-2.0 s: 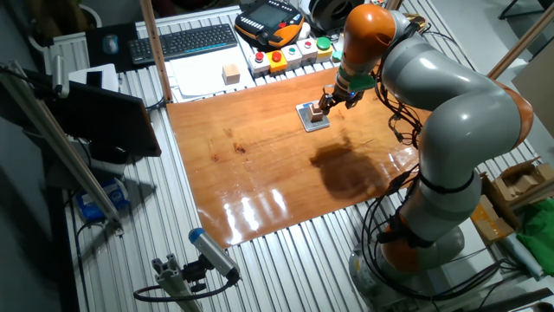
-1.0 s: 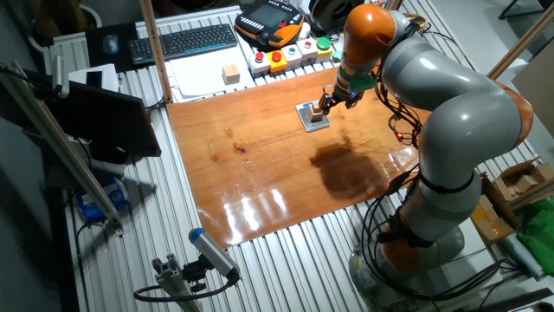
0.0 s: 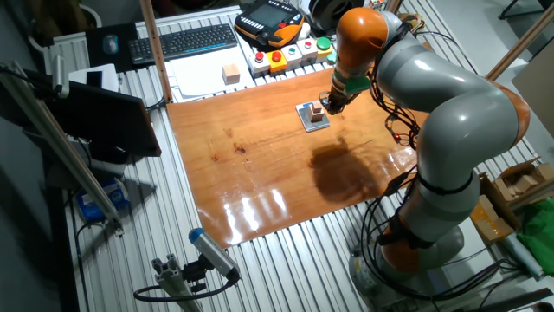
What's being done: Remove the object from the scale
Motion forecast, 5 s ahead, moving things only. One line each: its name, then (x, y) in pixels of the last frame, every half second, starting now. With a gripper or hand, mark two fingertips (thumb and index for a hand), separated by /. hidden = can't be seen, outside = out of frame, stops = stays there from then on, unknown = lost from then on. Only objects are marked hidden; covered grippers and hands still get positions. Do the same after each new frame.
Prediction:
human hand: outside (183, 3)/(178, 7) (177, 13)/(173, 20) (181, 11)/(178, 18) (183, 10)/(179, 18) (183, 10)/(179, 18) (183, 10)/(179, 18) (183, 10)/(179, 18) (183, 10)/(179, 18) (183, 10)/(179, 18) outside
gripper: (330, 112)/(335, 111) (331, 111)/(331, 111) (328, 110)/(328, 110) (323, 109)/(323, 109) (322, 109)/(322, 109) stops

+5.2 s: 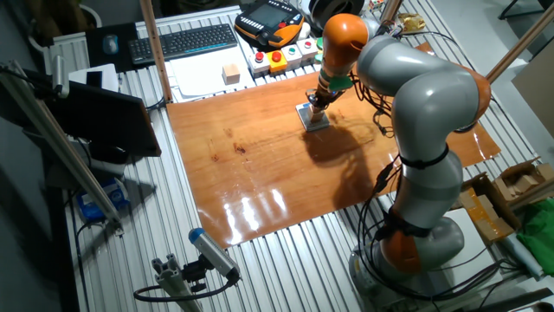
gripper: (318, 108)/(318, 108) (318, 108)/(318, 108) (317, 108)/(317, 108) (313, 108)/(319, 106) (308, 106)/(324, 103) (305, 105)/(325, 102) (305, 107)/(324, 104) stops

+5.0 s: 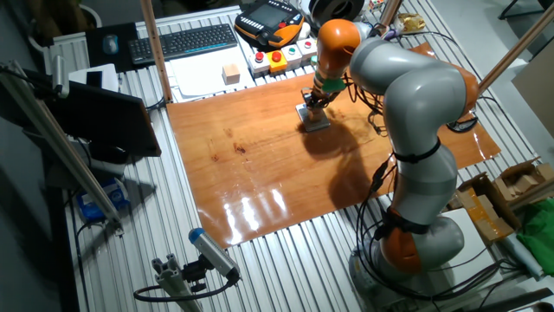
small wooden cube: (316, 106) (312, 103) (306, 107) (298, 114) (293, 121) (291, 124) stops
gripper: (310, 108)/(319, 106) (309, 107)/(317, 106) (302, 109)/(310, 108) (295, 116)/(302, 115) (290, 120)/(297, 120) (287, 123)/(295, 123) (287, 124)/(294, 124) (286, 125)/(293, 125) (285, 125)/(295, 125) (285, 123)/(298, 123) (293, 116)/(306, 115)

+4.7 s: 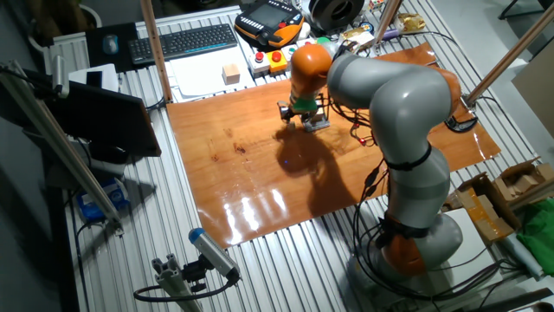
large wooden cube: (315, 114) (315, 114) (315, 114) (315, 114) (315, 114) (315, 114) (315, 114) (321, 109) (326, 105) (335, 106) (340, 110)
gripper: (287, 120)/(301, 120) (296, 112)/(310, 111) (304, 110)/(320, 107) (307, 109)/(323, 106) (306, 110)/(325, 106) (306, 112)/(324, 108) (305, 114)/(322, 110) (308, 113)/(319, 110) (317, 108)/(329, 104) (329, 108)/(340, 105) (333, 110)/(344, 107)

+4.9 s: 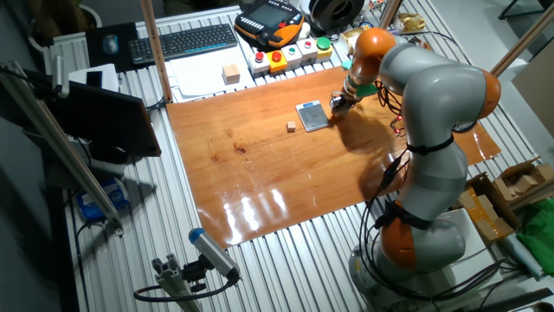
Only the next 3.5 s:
gripper: (333, 110)/(344, 107) (332, 110)/(343, 108) (331, 111)/(343, 107) (330, 110)/(345, 106) (329, 105)/(342, 102) (326, 102)/(331, 101) (325, 101)/(325, 101) (326, 103)/(326, 103)

